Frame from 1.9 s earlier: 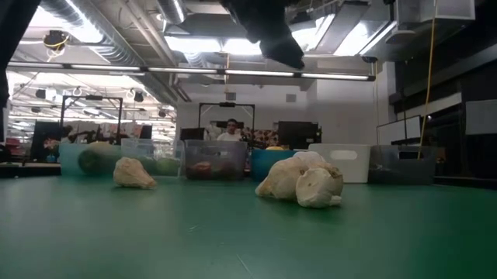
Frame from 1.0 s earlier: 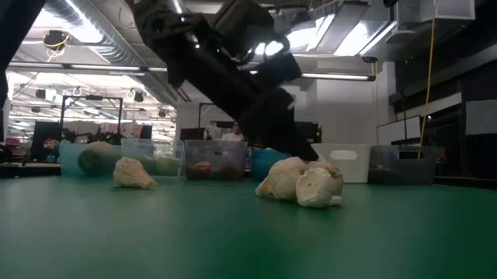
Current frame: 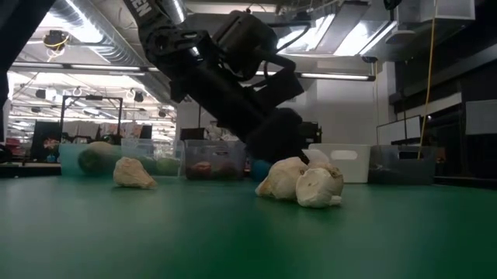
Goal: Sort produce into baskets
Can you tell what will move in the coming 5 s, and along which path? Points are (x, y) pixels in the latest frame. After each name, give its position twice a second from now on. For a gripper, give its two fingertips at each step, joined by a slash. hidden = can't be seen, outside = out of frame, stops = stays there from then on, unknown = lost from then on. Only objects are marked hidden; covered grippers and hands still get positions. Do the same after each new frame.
white garlic bulb: (314, 166) (325, 134) (322, 97) (318, 92) (320, 111) (321, 133) hidden hidden hidden hidden hidden
robot's left gripper: (308, 171)/(314, 175) (319, 138)/(328, 138) (320, 102)/(330, 99) (313, 95)/(323, 90) (316, 116)/(325, 111) (315, 139)/(324, 134) (316, 153)/(326, 147) (318, 151)/(334, 144) (333, 114)/(350, 104) (284, 16)/(292, 2) (224, 4)/outside

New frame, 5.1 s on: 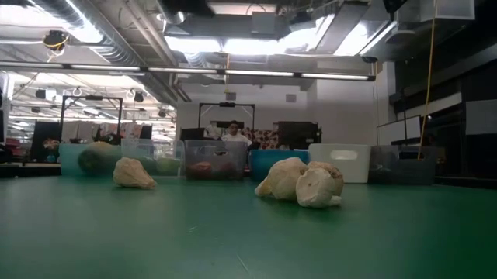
tapered beige garlic bulb: (133, 174) (133, 174) (133, 174) (133, 174) (133, 173) (134, 173) (134, 173) (140, 163) (169, 120) (198, 92) (219, 84)
robot's left gripper: (215, 14)/outside (171, 86)/(160, 72) (148, 142)/(133, 138) (147, 149)/(135, 144) (149, 151)/(136, 148) (140, 173)/(124, 172) (137, 174)/(124, 173) (140, 168)/(131, 164) (169, 126)/(165, 117) (198, 98)/(200, 86) (217, 95)/(222, 85)

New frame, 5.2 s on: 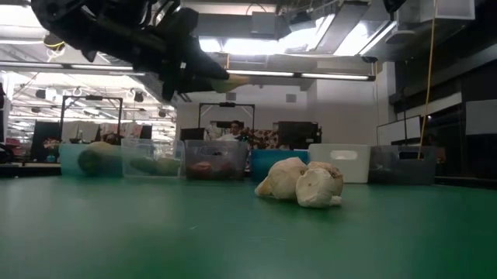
tapered beige garlic bulb: (227, 82) (242, 88) (269, 96) (282, 101) (288, 108) (297, 115) (302, 115) (306, 122) (311, 129) (317, 133) (318, 143)
robot's left gripper: (223, 88)/(228, 79) (239, 93)/(245, 84) (265, 101)/(272, 93) (281, 105)/(288, 98) (285, 108)/(291, 101) (295, 118)/(301, 112) (300, 122)/(307, 117) (300, 130)/(307, 126) (306, 135)/(314, 129) (314, 129)/(323, 124) (314, 150)/(324, 145)

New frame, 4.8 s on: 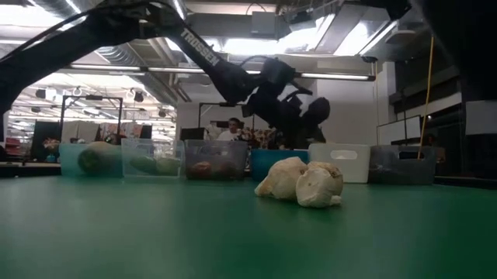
large cream garlic bulb: (285, 179) (285, 179) (285, 179) (285, 179) (285, 179) (285, 179) (285, 179) (278, 179) (273, 179) (273, 175) (297, 122)
robot's left gripper: (315, 147)/(325, 142) (314, 150)/(325, 145) (316, 149)/(331, 144) (324, 108)/(335, 104) (324, 57)/(329, 43) (312, 67)/(307, 47) (299, 104)/(284, 95) (302, 162)/(286, 159) (301, 184)/(285, 183) (298, 185)/(288, 182) (312, 127)/(308, 117)

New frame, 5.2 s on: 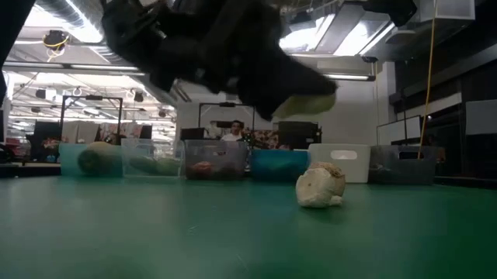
large cream garlic bulb: (308, 98) (321, 84) (321, 84) (326, 96) (325, 114) (319, 128) (320, 138) (320, 146) hidden hidden hidden
robot's left gripper: (330, 100)/(331, 88) (337, 82)/(348, 73) (321, 81)/(332, 74) (332, 99)/(343, 93) (329, 118)/(339, 113) (319, 134)/(330, 129) (321, 139)/(331, 135) (323, 147)/(334, 144) (322, 148)/(340, 142) (334, 115)/(349, 106) (332, 84)/(346, 73)
robot's right gripper: outside outside outside outside outside outside/(375, 6) outside/(375, 6) outside/(375, 6) outside/(375, 6) outside outside/(426, 10)

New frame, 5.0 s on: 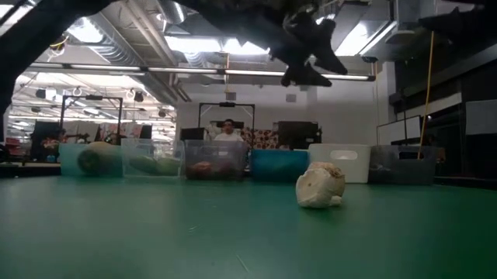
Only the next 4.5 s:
brownish garlic bulb: (325, 180) (325, 180) (325, 180) (325, 180) (325, 180) (325, 181) (325, 177) (322, 148) (318, 104) (315, 74)
robot's left gripper: (332, 84)/(346, 73) (325, 51)/(333, 34) (322, 51)/(325, 25) (322, 79)/(323, 54) (330, 138)/(331, 124) (332, 189)/(336, 184) (335, 184)/(338, 179) (334, 138)/(341, 129) (322, 105)/(334, 97) (315, 72)/(325, 65)
robot's right gripper: outside/(426, 10) (412, 45)/(406, 65) (416, 52)/(401, 71) (432, 55)/(408, 75) (431, 65)/(407, 83) stops

